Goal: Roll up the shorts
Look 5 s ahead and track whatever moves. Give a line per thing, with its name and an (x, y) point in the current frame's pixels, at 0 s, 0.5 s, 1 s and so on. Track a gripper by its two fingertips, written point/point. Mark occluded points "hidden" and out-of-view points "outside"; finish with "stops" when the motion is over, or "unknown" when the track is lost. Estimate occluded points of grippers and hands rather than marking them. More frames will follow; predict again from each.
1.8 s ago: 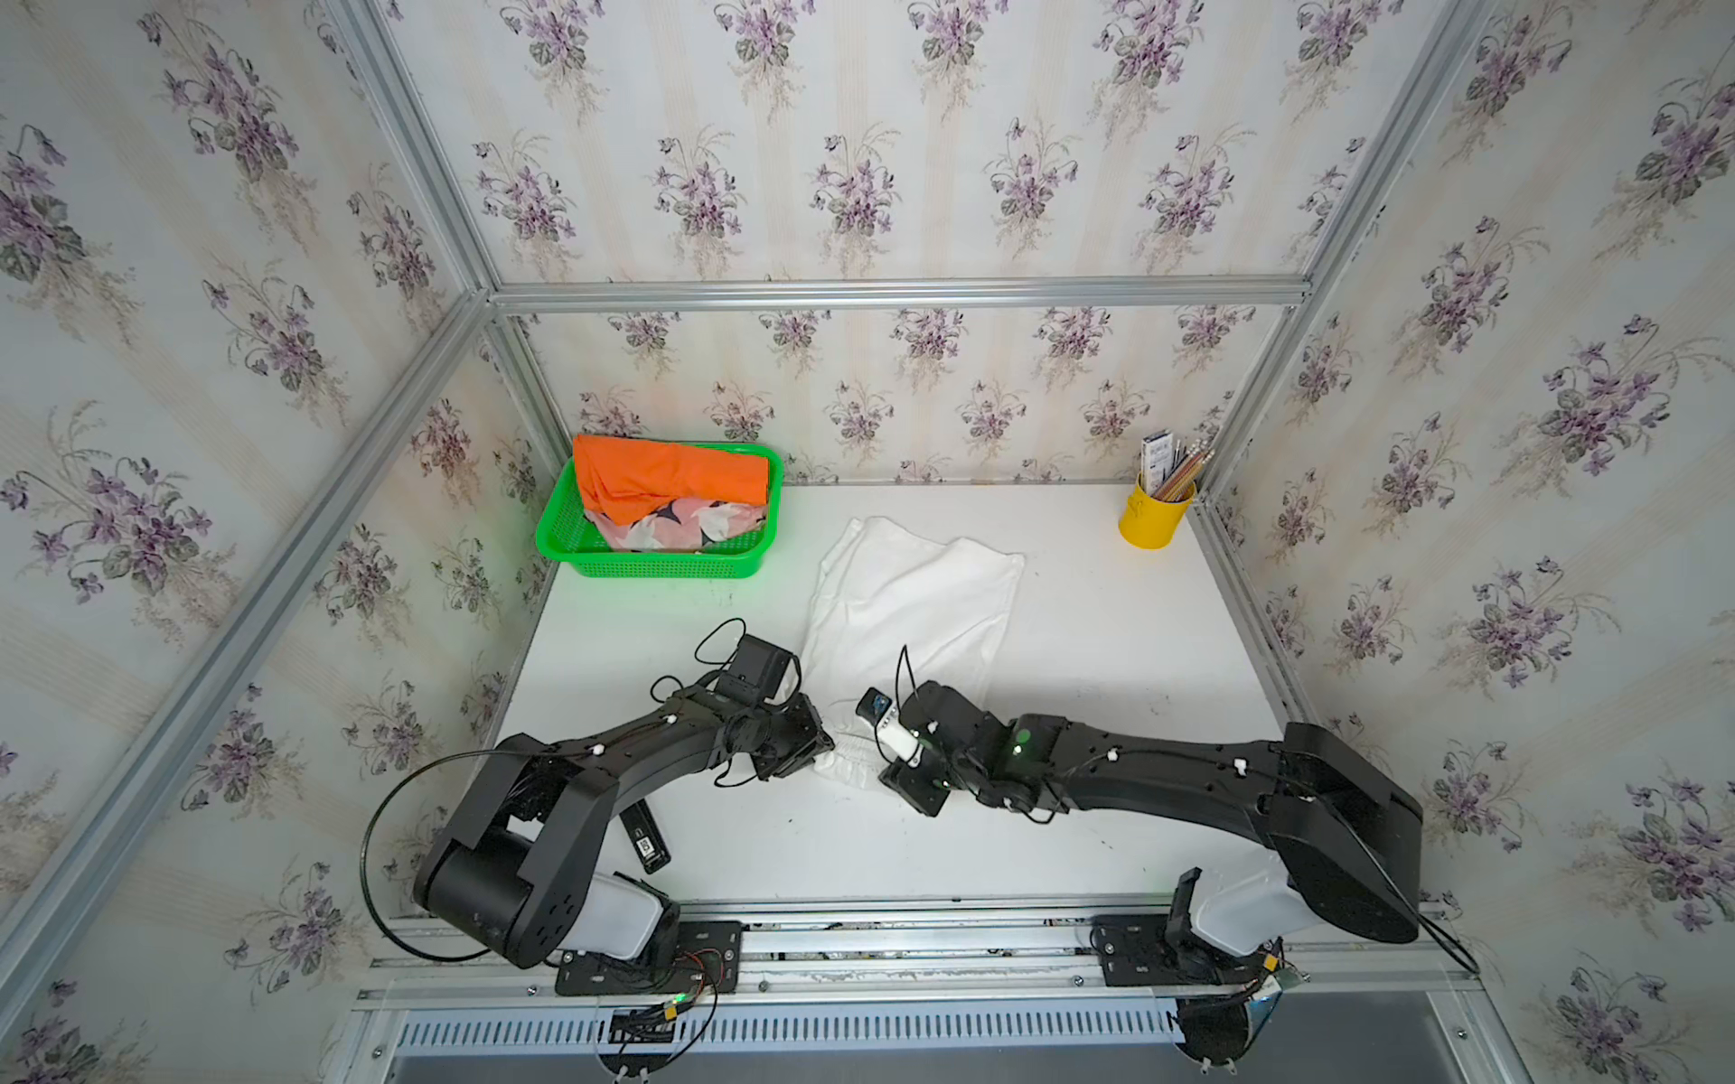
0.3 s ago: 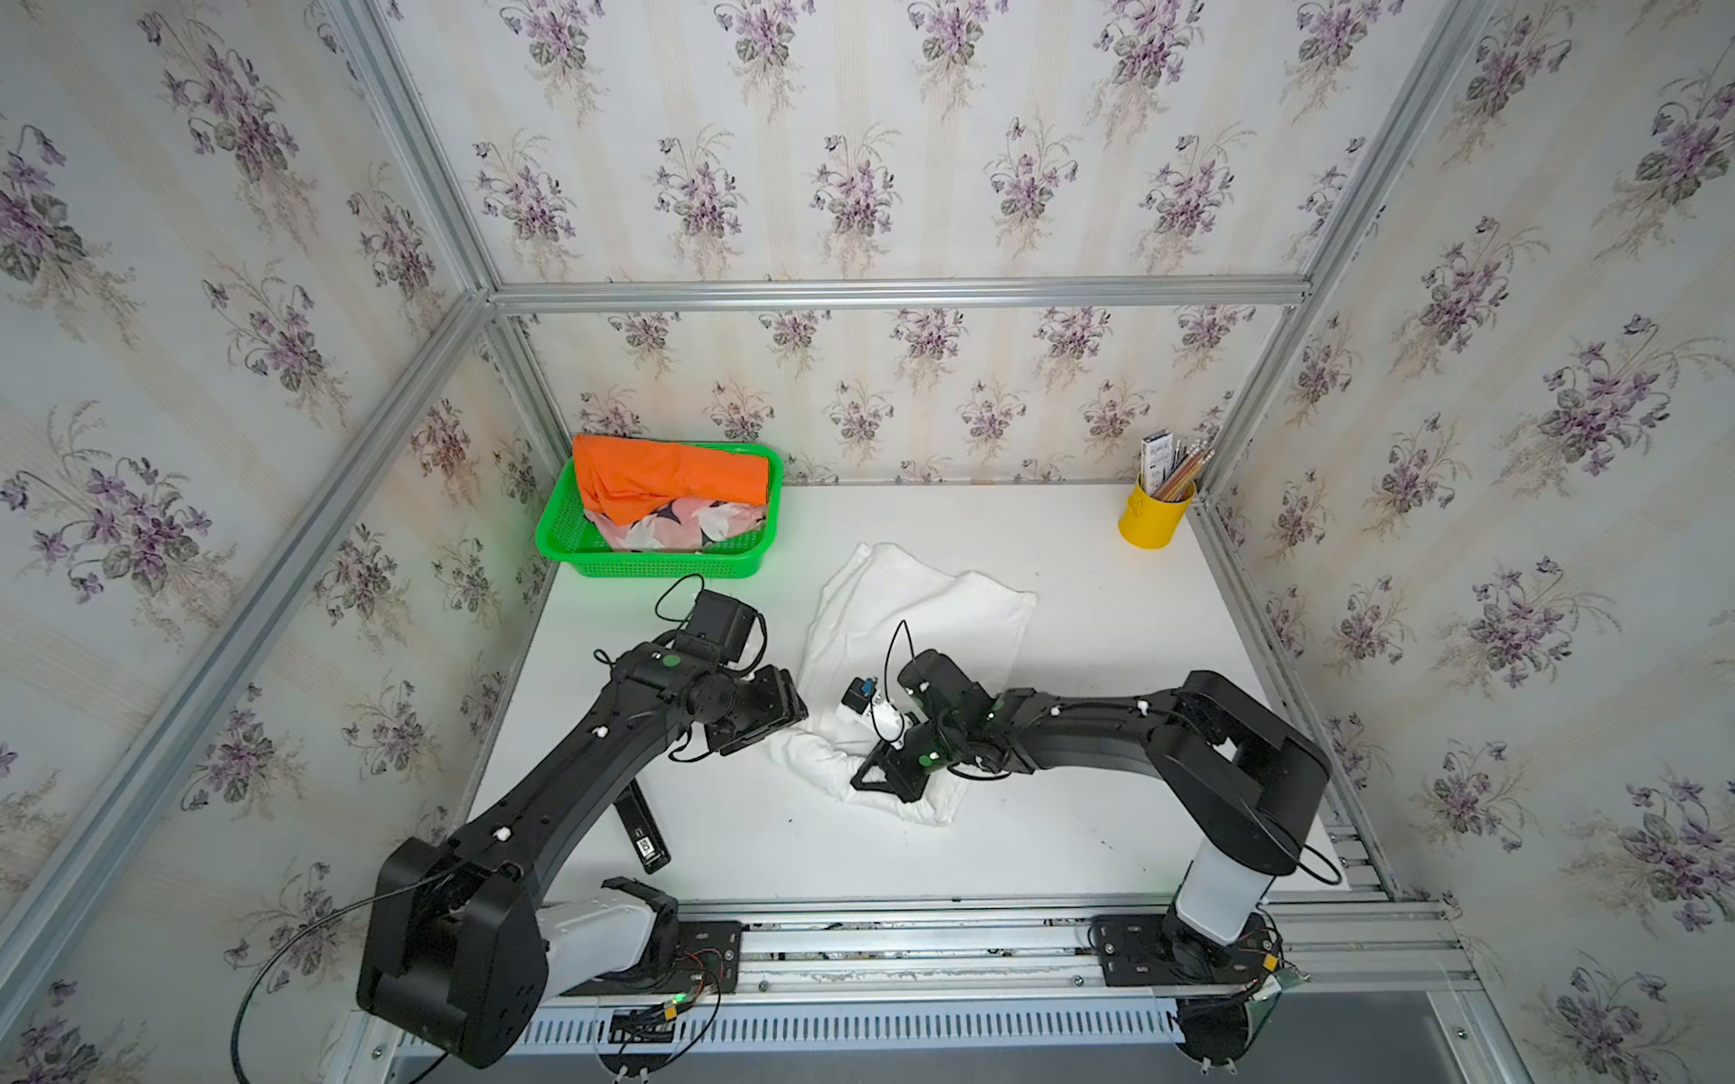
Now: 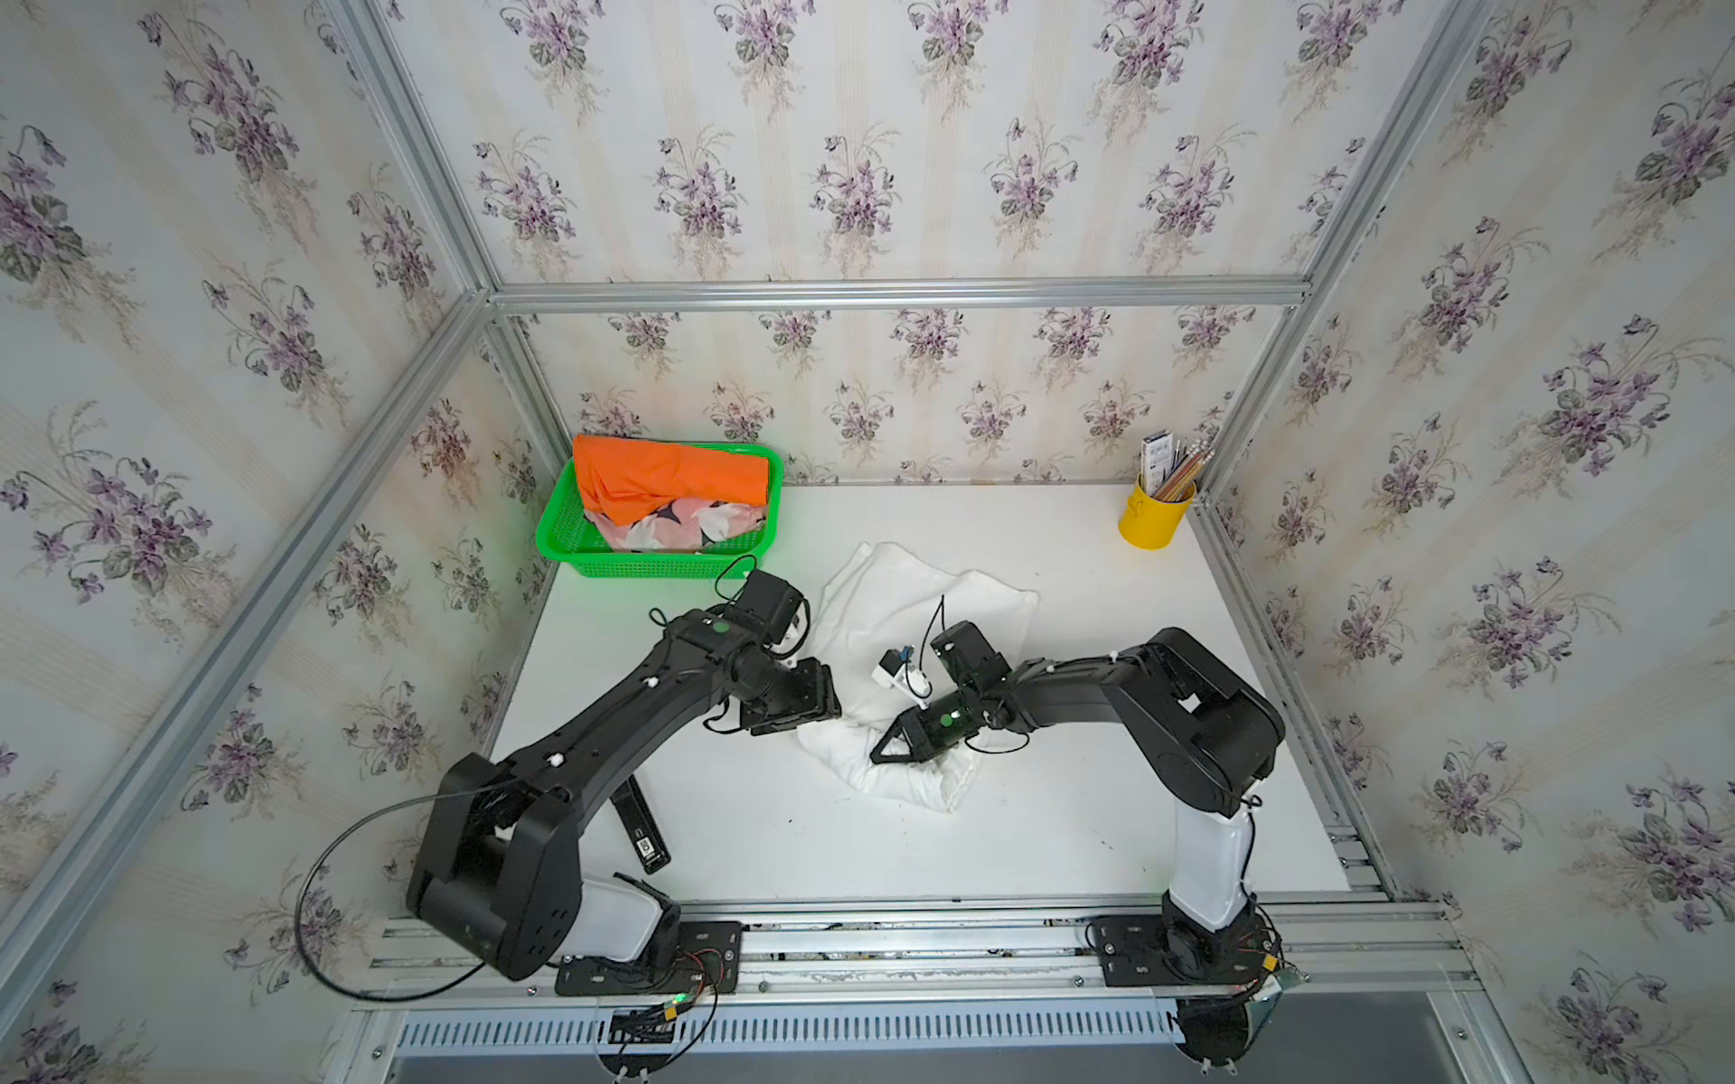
white shorts: (911, 672) (916, 669) (914, 675) (853, 674) (852, 669) (854, 664) (840, 693) (841, 679) (863, 658) (885, 646) (908, 629)
robot's left gripper: (799, 723)/(840, 712) (848, 718)/(872, 717) (832, 737)/(855, 734) (789, 747)/(813, 742) (797, 727)/(819, 725) (804, 717)/(825, 716) (789, 657)/(820, 658) (754, 678)/(789, 681) (789, 689)/(821, 691) (815, 664)/(844, 666) (805, 666)/(840, 669)
robot's right gripper: (876, 758)/(879, 756) (899, 747)/(912, 745) (923, 758)/(926, 757) (904, 717)/(928, 696) (883, 809)/(888, 748) (883, 758)/(884, 748) (849, 778)/(850, 774) (844, 751)/(845, 751) (860, 726)/(862, 727) (871, 700)/(874, 701) (883, 696)/(886, 696)

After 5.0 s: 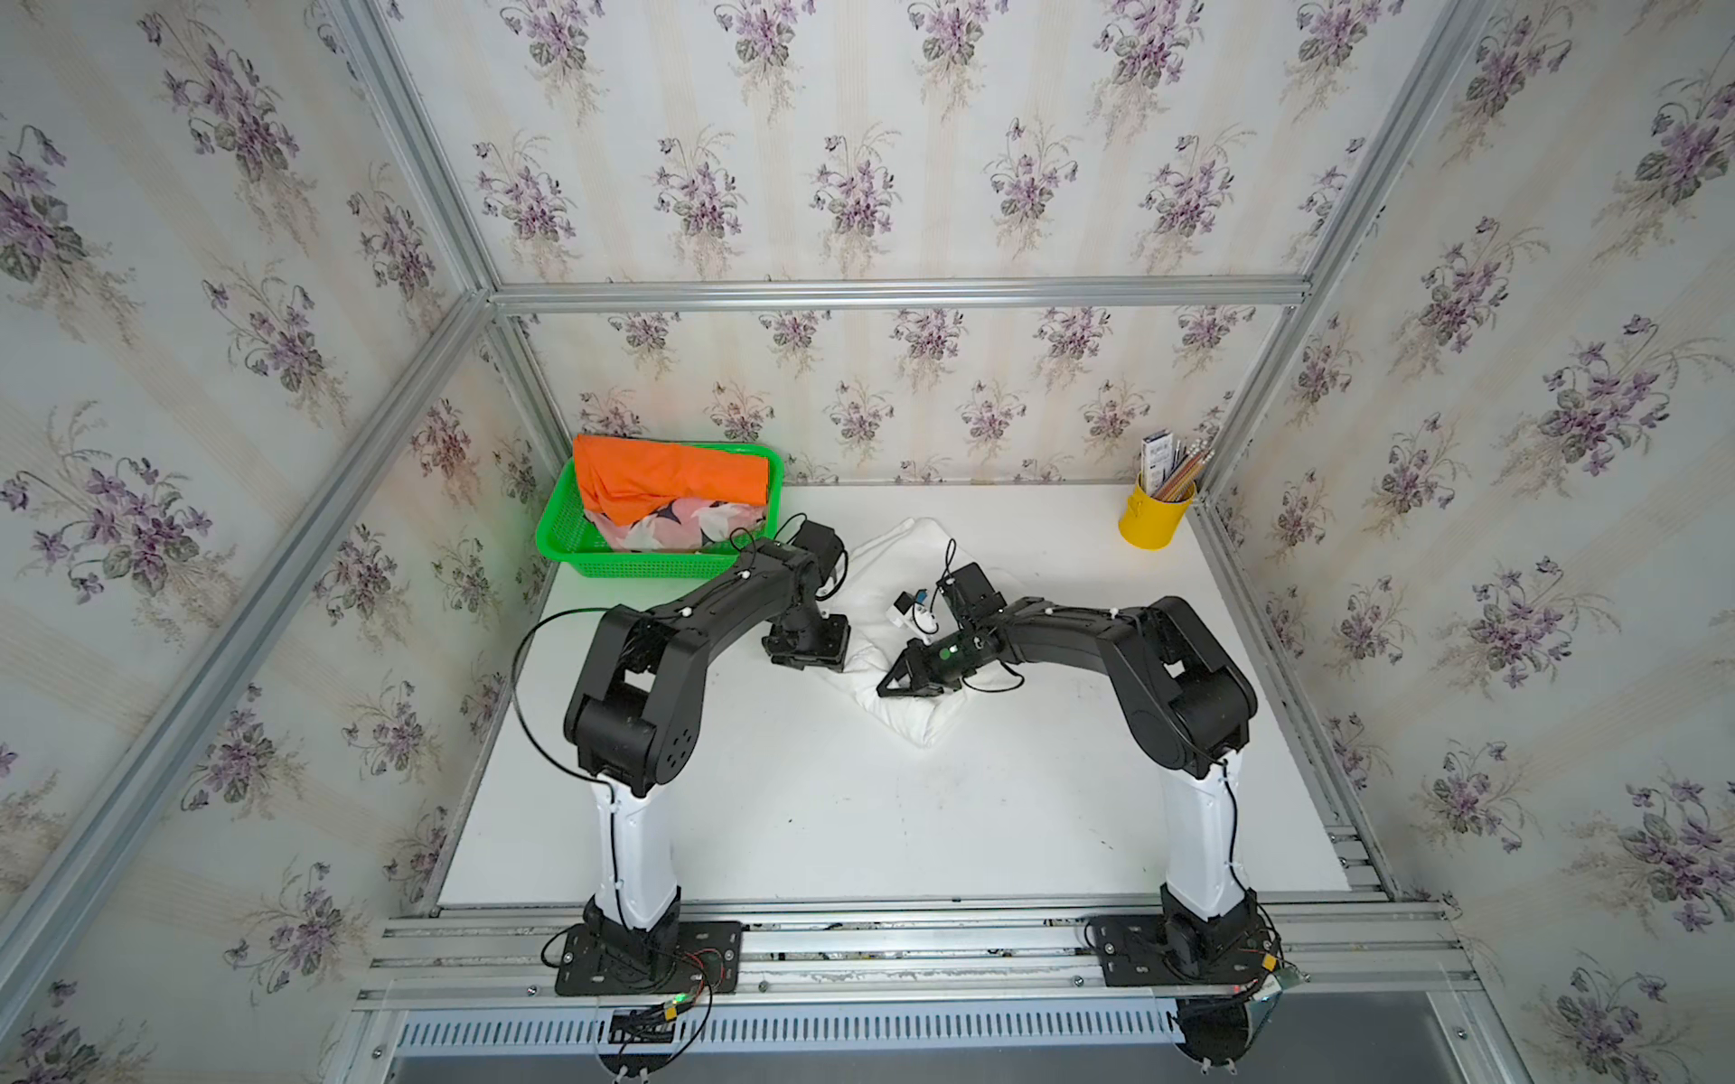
white shorts: (908, 629) (911, 672) (921, 674) (905, 691) (874, 715) (877, 719) (871, 732) (870, 734) (862, 732) (867, 721) (844, 744)
robot's left gripper: (805, 666)/(840, 669) (800, 729)/(843, 704) (824, 715)/(837, 706) (822, 719)/(837, 710) (758, 733)/(800, 716) (791, 720)/(829, 714) (807, 738)/(829, 737) (805, 738)/(828, 736) (794, 737)/(818, 734) (787, 730)/(811, 727) (746, 683)/(784, 679)
robot's right gripper: (883, 696)/(886, 696) (887, 753)/(890, 753) (878, 755)/(902, 727) (867, 756)/(883, 727) (837, 767)/(840, 763) (850, 764)/(853, 762) (892, 754)/(916, 743) (916, 793)/(925, 789) (874, 778)/(902, 745) (860, 802)/(871, 772) (860, 808)/(863, 803)

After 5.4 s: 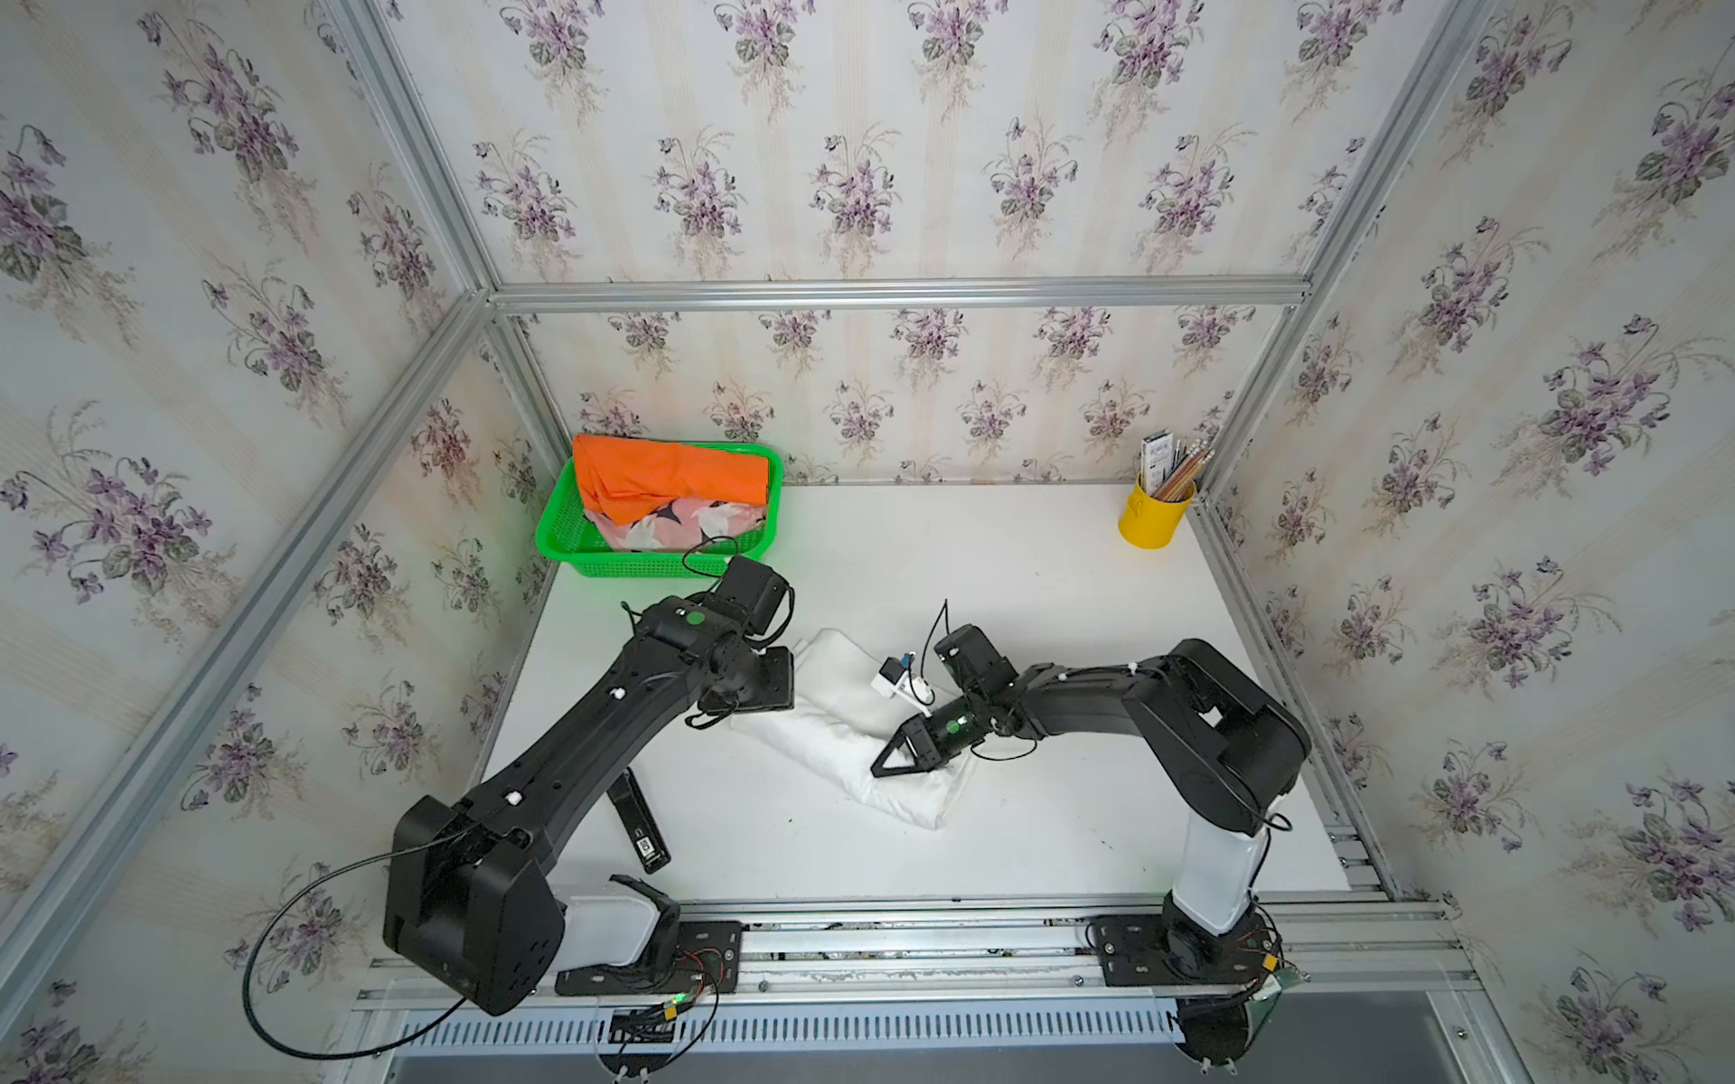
white shorts: (857, 729) (870, 729) (882, 740) (879, 738) (876, 734) (840, 770) (884, 751) (897, 753) (896, 748) stops
robot's left gripper: (746, 698)/(788, 694) (798, 696)/(834, 693) (802, 709)/(834, 709) (768, 685)/(806, 682) (748, 704)/(787, 696) (736, 682)/(776, 672) (787, 682)/(827, 680) (833, 683)/(870, 684) (837, 672)/(873, 675) (801, 705)/(848, 692) (839, 760)/(884, 731)
robot's right gripper: (876, 771)/(879, 770) (898, 754)/(911, 753) (960, 778)/(980, 774) (885, 780)/(918, 740) (877, 805)/(898, 760) (851, 801)/(856, 794) (908, 762)/(915, 761) (929, 741)/(961, 736) (965, 790)/(972, 789) (951, 786)/(958, 785) (940, 782)/(947, 781)

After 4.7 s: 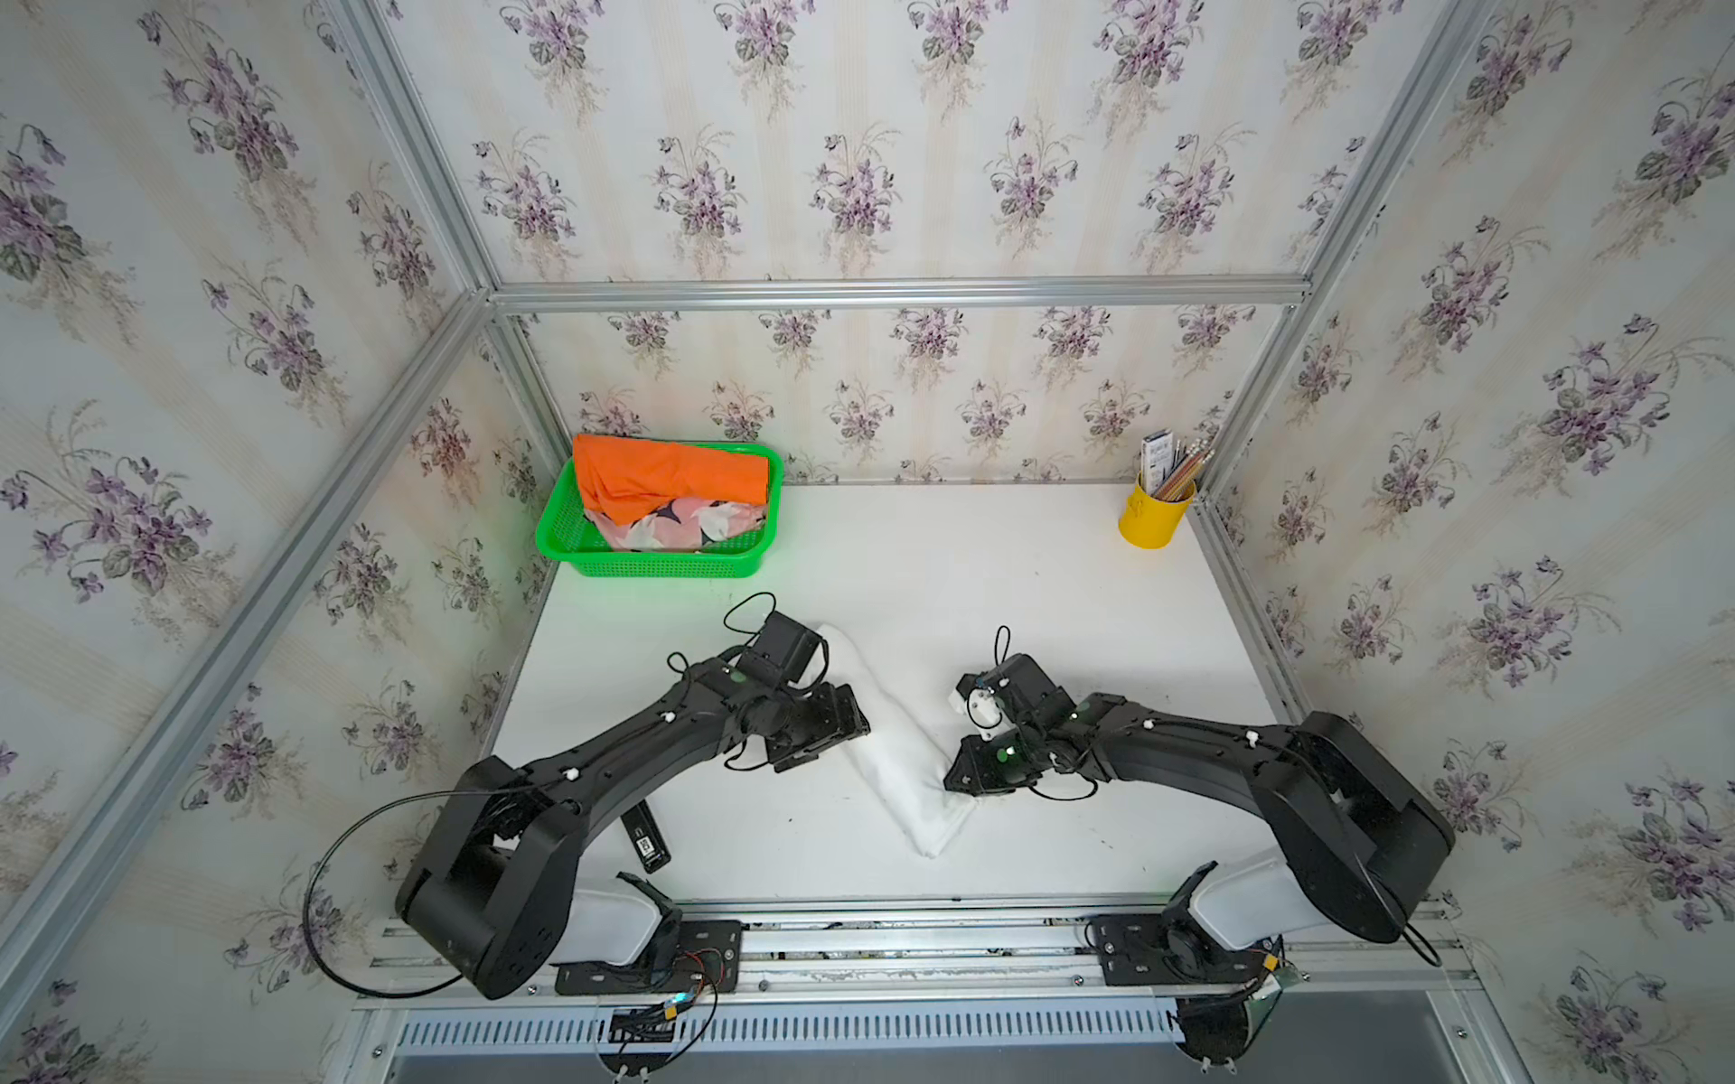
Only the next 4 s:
white shorts: (895, 740) (887, 733) (843, 654) (725, 515) (668, 502) (667, 531) stops
robot's left gripper: (820, 752)/(868, 729) (854, 753)/(888, 731) (846, 670)/(860, 660) (705, 503)/(717, 487) (661, 505)/(665, 486) (654, 548)/(664, 498) (643, 606)/(674, 545) (666, 636)/(732, 634) (655, 643)/(720, 645)
robot's right gripper: (946, 785)/(952, 784) (939, 784)/(946, 784) (927, 762)/(959, 759) (925, 736)/(960, 732) (919, 741)/(954, 736) (919, 731)/(954, 725) (990, 628)/(1054, 625) (1103, 616)/(1170, 628) (1105, 624)/(1172, 632)

